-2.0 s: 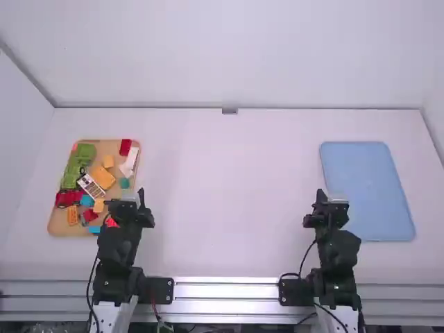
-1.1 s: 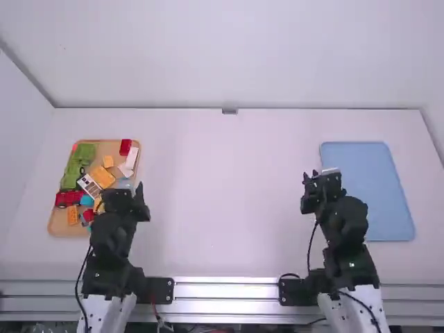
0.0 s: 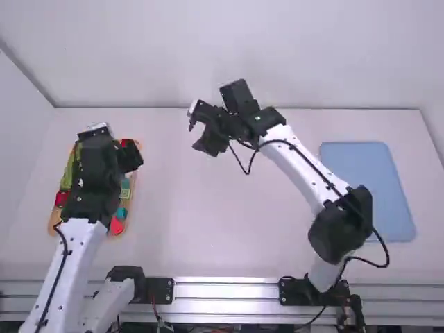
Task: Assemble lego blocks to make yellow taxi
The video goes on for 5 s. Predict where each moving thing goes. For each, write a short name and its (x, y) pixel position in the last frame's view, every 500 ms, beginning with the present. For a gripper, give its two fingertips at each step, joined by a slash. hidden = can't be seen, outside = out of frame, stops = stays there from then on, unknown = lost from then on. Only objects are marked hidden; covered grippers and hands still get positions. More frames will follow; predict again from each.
yellow wheeled car base: hidden (103, 178) (103, 178) (103, 178) (103, 178) (103, 178) (105, 180) (106, 181) (105, 182) hidden (139, 154)
robot's left gripper: (102, 153)/(130, 143) (85, 158)/(112, 141) (85, 161)/(111, 142) (95, 171)/(120, 155) (93, 176)/(109, 164) (92, 175)/(108, 163) (96, 184)/(111, 173) (99, 191)/(114, 178) (106, 190)/(115, 181) (98, 181)/(111, 171) (130, 168)/(144, 167)
robot's right gripper: (193, 147)/(202, 123) (165, 158)/(167, 131) (163, 157)/(166, 128) (165, 156)/(172, 130) (162, 159)/(169, 132) (162, 159)/(169, 132) (162, 159)/(169, 132) (162, 159)/(169, 132) (163, 160)/(170, 133) (169, 170)/(169, 139) (194, 159)/(199, 129)

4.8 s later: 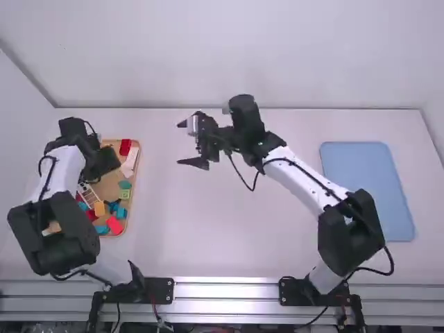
yellow wheeled car base: (105, 153) (189, 157) (227, 195) stops
robot's left gripper: (106, 171)/(120, 164) (177, 166)/(189, 174) (216, 186)/(217, 201) (216, 187)/(215, 212) (196, 165)/(206, 189) (105, 160)/(134, 154) (77, 189)/(97, 165) (65, 202)/(84, 181) (86, 211)/(102, 202) (97, 211)/(105, 208) (94, 210)/(105, 207)
robot's right gripper: (179, 160)/(180, 126) (206, 159)/(217, 127) (229, 167)/(245, 135) (233, 169)/(249, 137) (221, 161)/(237, 131) (172, 147)/(179, 120) (153, 156)/(155, 127) (155, 158)/(157, 130) (155, 158)/(157, 130) (156, 157)/(159, 129) (158, 153)/(162, 125)

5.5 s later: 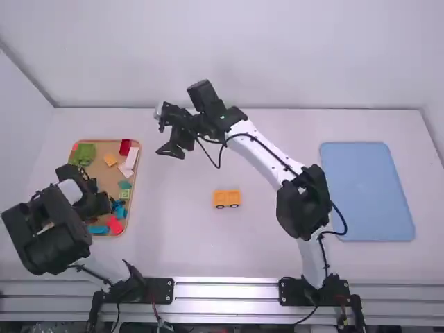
yellow sloped block: hidden hidden (142, 146) (170, 141) (193, 138) (203, 145) (218, 147) (222, 146) (222, 145) (217, 150) (208, 166)
robot's left gripper: (96, 214)/(107, 211) (102, 212)/(109, 210) (111, 160)/(119, 161) (185, 142)/(190, 148) (195, 139)/(199, 145) (204, 145)/(206, 153) (223, 145)/(224, 154) (225, 145)/(226, 153) (225, 146)/(226, 156) (214, 148)/(226, 166) (170, 144)/(196, 150)
robot's right gripper: (158, 151)/(163, 124) (160, 149)/(165, 122) (185, 143)/(189, 121) (220, 145)/(216, 120) (211, 140)/(210, 104) (226, 156)/(227, 123) (222, 154)/(222, 135) (219, 152)/(220, 139) (219, 149)/(220, 143) (223, 137)/(226, 133) (216, 159)/(221, 154)

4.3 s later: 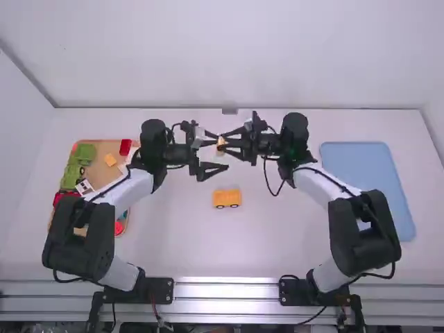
yellow sloped block: (221, 144) (212, 159) (202, 175) (199, 189) (203, 196) (203, 196) (203, 196) (203, 196) (203, 195) (205, 196) (210, 194)
robot's left gripper: (224, 140)/(227, 166) (190, 147)/(211, 157) (130, 141)/(164, 141) (108, 171)/(142, 164) (111, 169)/(144, 162) (139, 159)/(169, 161) (189, 165)/(203, 186) (198, 183)/(204, 207) (202, 187)/(204, 203) (205, 194)/(205, 203) (206, 194)/(206, 201)
robot's right gripper: (219, 144)/(220, 138) (217, 151)/(222, 146) (205, 163)/(209, 158) (189, 194)/(191, 188) (191, 201)/(197, 177) (201, 155)/(215, 132) (236, 151)/(258, 135) (234, 176)/(248, 156) (227, 186)/(236, 163) (227, 185)/(237, 163) (236, 186)/(247, 165)

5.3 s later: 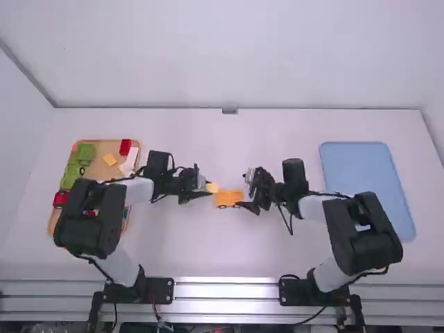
yellow sloped block: (212, 188) (219, 191) (226, 196) (225, 195) (222, 196) stops
robot's left gripper: (211, 185)/(211, 193) (219, 188)/(220, 196) (227, 194)/(227, 201) (224, 193)/(224, 200) (219, 193)/(220, 201) (219, 197)/(220, 204) (216, 193)/(217, 201) (218, 193)/(219, 201) (219, 195)/(219, 202) (217, 189)/(219, 210) (219, 190)/(219, 190)
robot's right gripper: (236, 202)/(243, 176) (232, 207)/(234, 182) (232, 206)/(232, 188) (229, 207)/(228, 192) stops

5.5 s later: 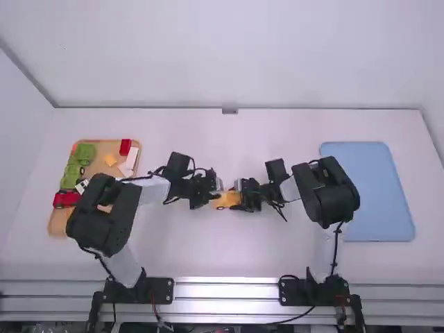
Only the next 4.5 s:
robot's left gripper: (219, 198)/(219, 198) (213, 192)/(214, 195) (188, 149)/(203, 174) (177, 145)/(198, 165) (164, 142)/(190, 155) (91, 159)/(125, 151) (50, 186)/(81, 164) (73, 164)/(94, 146) (94, 145)/(119, 131) (98, 158)/(119, 145)
robot's right gripper: (230, 206)/(229, 191) (229, 204)/(228, 189) (229, 201)/(229, 187) (235, 210)/(237, 185) (227, 169)/(237, 141) (178, 151)/(185, 123) (150, 156)/(153, 127) (149, 148)/(156, 120) (157, 153)/(168, 127) (163, 157)/(173, 130)

